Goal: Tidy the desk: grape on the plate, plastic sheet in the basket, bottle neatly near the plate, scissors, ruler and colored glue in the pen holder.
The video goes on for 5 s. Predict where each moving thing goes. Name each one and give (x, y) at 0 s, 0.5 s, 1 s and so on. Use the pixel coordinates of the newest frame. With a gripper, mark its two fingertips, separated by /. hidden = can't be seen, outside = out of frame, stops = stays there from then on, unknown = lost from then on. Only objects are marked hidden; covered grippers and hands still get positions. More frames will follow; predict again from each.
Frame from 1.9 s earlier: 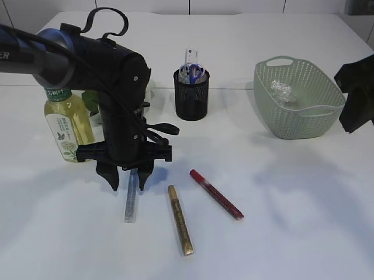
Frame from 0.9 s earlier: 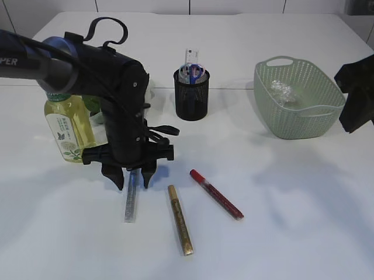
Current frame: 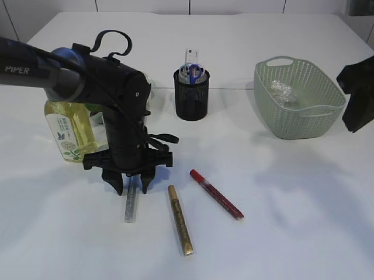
silver glitter glue pen: (131, 194) (131, 194) (129, 193) (127, 191) (138, 168) (164, 121) (189, 74) (196, 31) (175, 23) (180, 29) (184, 35)
robot's left gripper: (124, 190)/(144, 189) (129, 189)/(140, 189) (132, 190)/(135, 190) (124, 194)/(127, 195) (139, 192)/(142, 193) (162, 133)/(165, 133) (192, 76)/(194, 77) (198, 17)/(201, 18) (182, 15)/(184, 15) (194, 26)/(196, 26) (188, 36)/(191, 36)
robot's right gripper: (349, 124)/outside (349, 124)/outside (349, 124)/outside (349, 124)/outside (349, 124)/outside (350, 124)/outside (352, 124)/outside (352, 124)/outside (353, 123)/outside (357, 123)/outside (359, 122)/outside

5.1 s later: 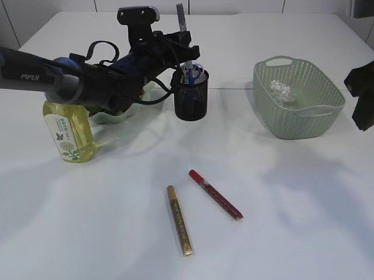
silver glitter glue pen: (185, 36) (185, 57) (185, 89) stops
robot's left gripper: (187, 36)/(190, 36) (186, 29)/(194, 29) (182, 34)/(191, 33) (142, 52)/(154, 52) (109, 106)/(124, 105) (118, 116)/(133, 116) (68, 149)/(86, 151) (15, 143)/(34, 144) outside/(19, 134) outside/(18, 134) outside/(13, 132)
robot's right gripper: (359, 122)/outside (360, 122)/outside (360, 122)/outside (360, 122)/outside (351, 124)/outside (350, 124)/outside (322, 137)/(343, 128) (250, 166)/(267, 157) (225, 178)/(240, 167) (215, 185)/(229, 175) (216, 200)/(229, 189)

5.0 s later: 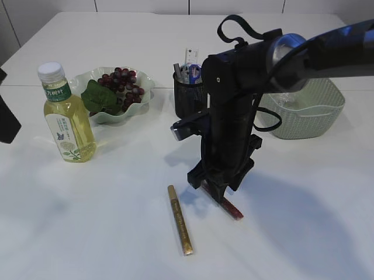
robot's right gripper: (216, 200)/(229, 189) (217, 206)/(230, 195) (216, 206)/(229, 195) (212, 208)/(226, 198) (211, 209)/(225, 199) (211, 209)/(225, 199) (211, 209)/(225, 199) (211, 209)/(225, 199) (213, 208)/(226, 198) (215, 207)/(225, 200) (215, 207)/(225, 200)

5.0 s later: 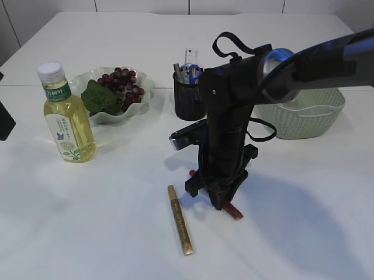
red glitter glue pen: (216, 194) (216, 194) (216, 194) (216, 195) (221, 200) (222, 197) (210, 154) (199, 92) (195, 43) (193, 26) (191, 32)
robot's left gripper: outside/(9, 130) outside/(9, 130) outside/(9, 130) outside/(9, 130) outside/(9, 130) outside/(9, 130) outside/(9, 130) outside/(9, 130) outside/(1, 125) outside outside
robot's right gripper: (216, 207)/(225, 200) (216, 207)/(225, 200) (216, 207)/(225, 200) (217, 206)/(224, 201) (223, 211)/(229, 206) (224, 211)/(230, 207) (210, 169)/(217, 166) (204, 112)/(211, 107) (196, 43)/(203, 39) (182, 34)/(189, 31) (192, 41)/(198, 38)

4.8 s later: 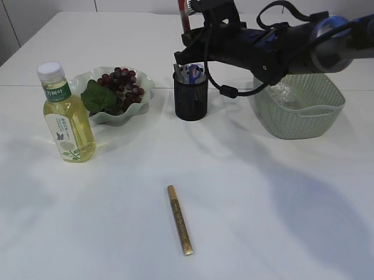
red glitter glue pen: (188, 28) (195, 35) (194, 32) (190, 66) (188, 89) (188, 89) (188, 89) hidden hidden hidden hidden
robot's left gripper: outside outside outside outside outside outside outside outside/(8, 129) outside outside outside
robot's right gripper: (186, 40)/(192, 37) (191, 49)/(198, 45) (189, 45)/(196, 43) (189, 47)/(196, 45) (192, 47)/(202, 45) (217, 75)/(229, 72) (199, 136)/(212, 134) (160, 164)/(184, 157) (162, 209)/(184, 200) (158, 223)/(180, 214) (166, 209)/(187, 202)

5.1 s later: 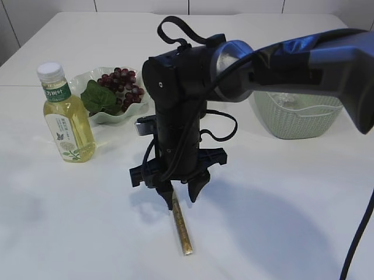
gold glitter glue pen: (180, 220) (180, 220) (180, 220) (180, 220) (180, 220) (180, 220) (180, 220) (181, 220) (182, 219) (177, 222) (179, 207)
robot's right gripper: (168, 207)/(189, 200) (165, 221)/(186, 215) (169, 219)/(189, 213) (169, 219)/(189, 212) (168, 219)/(189, 212) (168, 219)/(189, 213) (169, 223)/(190, 217) (174, 222)/(186, 218) (176, 221)/(184, 219) (176, 222)/(183, 219) (173, 217)/(180, 214)

